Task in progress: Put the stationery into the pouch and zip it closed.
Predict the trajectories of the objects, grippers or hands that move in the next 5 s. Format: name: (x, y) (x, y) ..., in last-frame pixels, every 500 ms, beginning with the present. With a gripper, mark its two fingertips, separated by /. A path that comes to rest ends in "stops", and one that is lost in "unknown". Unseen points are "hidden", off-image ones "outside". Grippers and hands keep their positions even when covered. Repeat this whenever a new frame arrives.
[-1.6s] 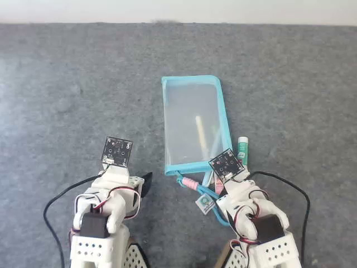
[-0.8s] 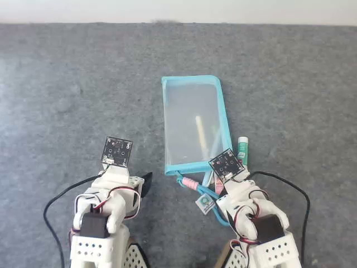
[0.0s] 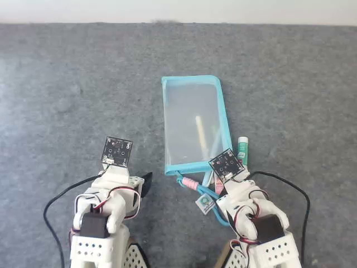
right gripper: (220, 190)/(225, 186) (220, 190)/(225, 186) (220, 190)/(225, 186) (220, 190)/(225, 186) (220, 190)/(225, 186) (220, 190)/(225, 186) (220, 190)/(225, 186) (220, 190)/(225, 186) (219, 190)/(224, 186) (219, 190)/(224, 186) (218, 183)/(226, 177)

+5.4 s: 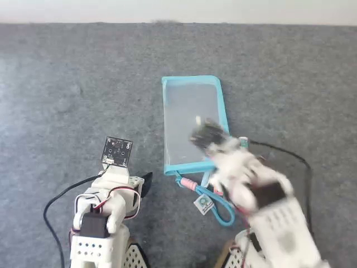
blue-trimmed mesh pouch: (196, 125) (196, 122) (197, 118) (197, 118) (197, 118) (197, 118) (200, 110) (201, 103) (198, 108) stops
left gripper: (116, 166)/(152, 173) (116, 166)/(152, 173) (116, 166)/(152, 173) (116, 166)/(152, 173) (116, 166)/(152, 173) (116, 166)/(152, 173) (116, 166)/(152, 173) (116, 166)/(152, 173) (109, 144)/(141, 147) (97, 116)/(140, 119) (118, 130)/(162, 138)
right gripper: (213, 176)/(224, 167) (187, 183)/(202, 168) (188, 183)/(201, 171) (190, 185)/(197, 179) (190, 184)/(196, 179) (193, 178)/(199, 173) (193, 163)/(199, 158) (193, 145)/(200, 140) (179, 153)/(186, 147) stops

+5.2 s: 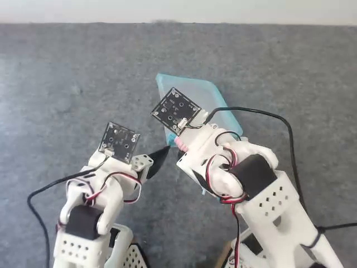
blue-trimmed mesh pouch: (197, 111) (198, 110) (193, 109) (184, 111) (179, 114) (175, 117) (171, 121) (171, 121) (171, 121) (169, 120) (168, 119)
left gripper: (127, 136)/(170, 146) (135, 130)/(172, 140) (146, 128)/(165, 134) (141, 127)/(149, 128) (130, 126)/(138, 127) (121, 125)/(131, 127) (113, 125)/(124, 127) (62, 138)/(73, 137) (11, 151)/(22, 147) outside outside
right gripper: (182, 154)/(189, 148) (182, 154)/(189, 149) (184, 158)/(190, 152) (194, 157)/(201, 152) (199, 160)/(209, 152) (198, 170)/(212, 156) (197, 179)/(215, 161) (177, 185)/(195, 166) (158, 192)/(176, 170) (148, 190)/(164, 172) (141, 184)/(150, 175)

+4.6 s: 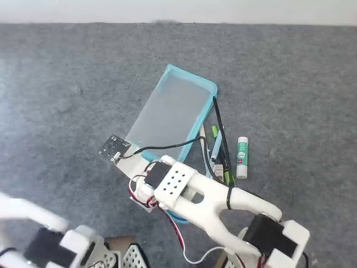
blue-trimmed mesh pouch: (169, 119) (167, 118) (169, 115) (170, 115) (170, 117) (172, 117) (177, 115) (181, 112) (191, 116) (195, 120) (194, 122)
right gripper: (147, 190)/(162, 173) (140, 183)/(147, 175) (145, 181)/(151, 174) (147, 180)/(153, 174) (148, 182)/(154, 176) (158, 173)/(164, 168) (175, 159)/(181, 154) (191, 145)/(197, 140) (190, 152)/(197, 146) (189, 157)/(195, 151) (189, 157)/(195, 151)

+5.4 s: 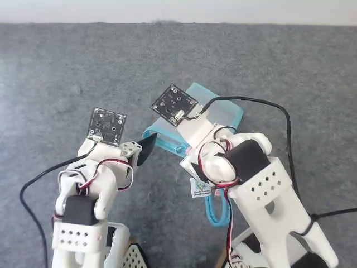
blue-trimmed mesh pouch: (194, 124) (191, 135) (166, 128) (141, 119) (138, 120) (138, 119) (141, 118) (143, 118) (150, 118) (157, 117) (164, 119)
green and white glue stick: hidden (243, 158) hidden hidden hidden (243, 158) hidden (240, 157) (235, 153) (229, 150) (204, 161)
left gripper: (114, 127)/(157, 133) (124, 135)/(155, 144) (114, 135)/(132, 140) (102, 132)/(109, 134) (99, 130)/(106, 132) (100, 130)/(105, 133) (101, 132)/(106, 134) (103, 132)/(108, 135) (111, 134)/(116, 136) (119, 136)/(124, 138) (126, 137)/(131, 139)
right gripper: (189, 157)/(195, 151) (187, 173)/(193, 167) (190, 174)/(197, 167) (195, 170)/(205, 162) (197, 167)/(216, 150) (201, 167)/(222, 154) (228, 160)/(251, 154) (232, 161)/(251, 156) (229, 159)/(244, 154) (226, 157)/(237, 152) (202, 167)/(210, 161)

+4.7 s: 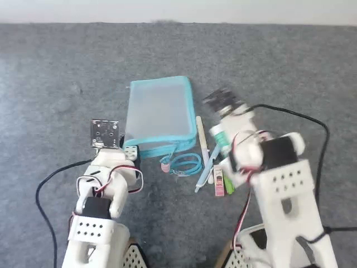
blue-trimmed mesh pouch: (160, 117) (167, 120) (169, 120) (168, 117) (166, 114) (165, 115) (163, 118) stops
green and white glue stick: (226, 149) (189, 169) hidden hidden hidden hidden hidden (162, 89) stops
left gripper: (123, 137)/(128, 138) (128, 137)/(133, 139) (131, 137)/(135, 139) (132, 138)/(137, 139) (134, 138)/(138, 140) (132, 137)/(136, 139) (127, 136)/(132, 138) (124, 136)/(129, 138) stops
right gripper: (225, 156)/(234, 151) (187, 174)/(194, 167) (169, 174)/(178, 166) (166, 163)/(177, 153) (163, 151)/(177, 140) (176, 154)/(190, 143) (199, 166)/(214, 157) (215, 172)/(229, 165) (220, 170)/(231, 165) (225, 168)/(234, 164) (228, 167)/(235, 164)

